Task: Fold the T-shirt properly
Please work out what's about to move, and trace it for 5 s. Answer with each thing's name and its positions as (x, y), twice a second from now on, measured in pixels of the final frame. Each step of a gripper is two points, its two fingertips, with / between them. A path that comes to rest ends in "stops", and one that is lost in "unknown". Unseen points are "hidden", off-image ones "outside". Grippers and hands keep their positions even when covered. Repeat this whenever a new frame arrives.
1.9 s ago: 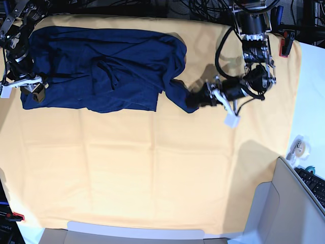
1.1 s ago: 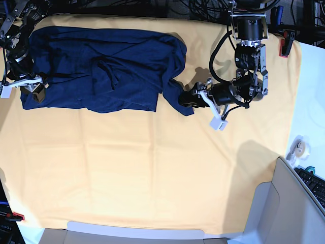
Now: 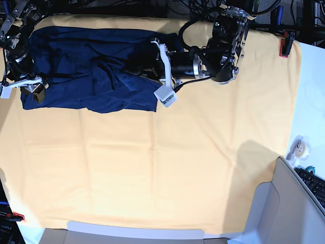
robot's left gripper: (128, 67)/(128, 66) (99, 62)/(99, 61) (95, 57)/(94, 51) (123, 89)/(116, 75) (164, 89)/(156, 79) (171, 91)/(163, 82) (155, 81)/(154, 81) (130, 59)/(130, 58) (109, 42)/(109, 41) (89, 37)/(89, 37) (88, 38)/(87, 33)

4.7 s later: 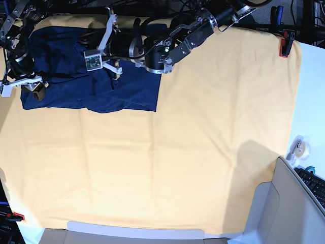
robot's left gripper: (84, 38)/(84, 37) (93, 44)/(92, 29) (147, 75)/(145, 72) (154, 70)/(152, 67) (154, 71)/(152, 68) (154, 66)/(152, 64) (153, 64)/(151, 61) (157, 61)/(155, 59) stops
robot's right gripper: (46, 95)/(36, 88) (46, 94)/(36, 88) (86, 101)/(72, 101) (109, 89)/(109, 89) (126, 72)/(126, 72) (93, 73)/(93, 73) (50, 88)/(50, 88) (10, 78)/outside (25, 66)/(14, 57) (40, 86)/(28, 79) (55, 82)/(44, 77)

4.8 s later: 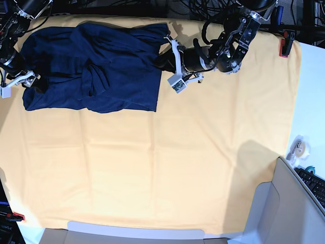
navy blue T-shirt: (93, 67) (94, 67) (96, 67) (98, 67) (105, 67) (117, 67) (125, 67) stops
robot's left gripper: (157, 63)/(155, 61) (157, 63)/(156, 61) (158, 63)/(156, 61) (158, 63)/(156, 61) (158, 62)/(156, 60) (161, 61)/(159, 58) (161, 58)/(160, 56) stops
robot's right gripper: (51, 84)/(39, 79) (58, 80)/(47, 76) (69, 79)/(56, 77) (76, 72)/(65, 72) (71, 71)/(69, 71) (92, 85)/(89, 85) (141, 89)/(138, 89) (162, 76)/(151, 81) (125, 97)/(111, 99) (82, 81)/(71, 78) (106, 82)/(94, 81)

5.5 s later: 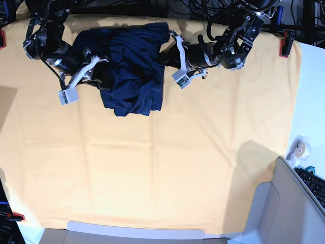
robot's left gripper: (162, 58)/(161, 56) (163, 59)/(161, 56) (175, 69)/(173, 67) (191, 89)/(189, 87) (158, 89)/(158, 89) (119, 77)/(118, 76) (129, 90)/(129, 90) (169, 114)/(169, 114) (144, 84)/(144, 83) (131, 64)/(131, 64) (117, 59)/(117, 59)
robot's right gripper: (115, 80)/(114, 80) (158, 62)/(157, 62) (171, 51)/(168, 53) (160, 87)/(154, 93) (98, 96)/(98, 96) (103, 89)/(103, 89) (115, 86)/(115, 86) (122, 81)/(122, 81) (116, 97)/(116, 97) (123, 105)/(123, 105) (127, 97)/(127, 97)

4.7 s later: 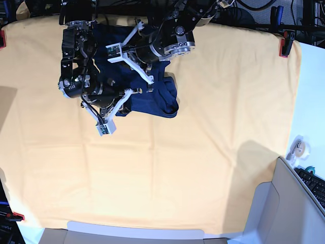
robot's left gripper: (124, 63)/(124, 63) (118, 50)/(118, 50) (124, 37)/(124, 37) (127, 46)/(126, 40) (135, 56)/(131, 43) (135, 57)/(131, 44) (137, 60)/(133, 47) (137, 60)/(133, 47) (180, 79)/(170, 70) (217, 79)/(206, 74) (189, 57)/(176, 48)
robot's right gripper: (129, 103)/(129, 103) (127, 98)/(127, 98) (125, 104)/(125, 104) (120, 127)/(114, 127) (98, 118)/(92, 112) (109, 117)/(101, 112) (130, 115)/(121, 110) (143, 111)/(134, 108) (139, 105)/(138, 105) stops

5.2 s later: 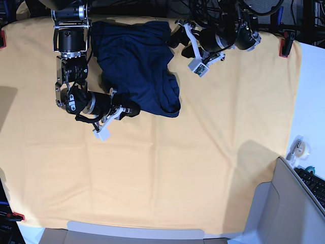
navy blue T-shirt: (136, 67) (136, 67) (136, 67) (140, 69) (147, 71) stops
robot's left gripper: (181, 52)/(169, 43) (170, 48)/(160, 39) (160, 52)/(151, 44) (165, 46)/(164, 45) (196, 69)/(195, 68) (194, 52)/(193, 51) (199, 52)/(191, 42) (201, 55)/(194, 50) (186, 43)/(178, 35) (185, 49)/(177, 43) (176, 47)/(168, 43)
robot's right gripper: (139, 104)/(138, 104) (139, 104)/(138, 103) (139, 104)/(138, 103) (138, 107)/(137, 107) (132, 109)/(131, 109) (129, 108)/(128, 108) (127, 106)/(125, 106) (127, 106)/(126, 106) (127, 106)/(126, 106) (130, 106)/(129, 106) (130, 106)/(129, 106)

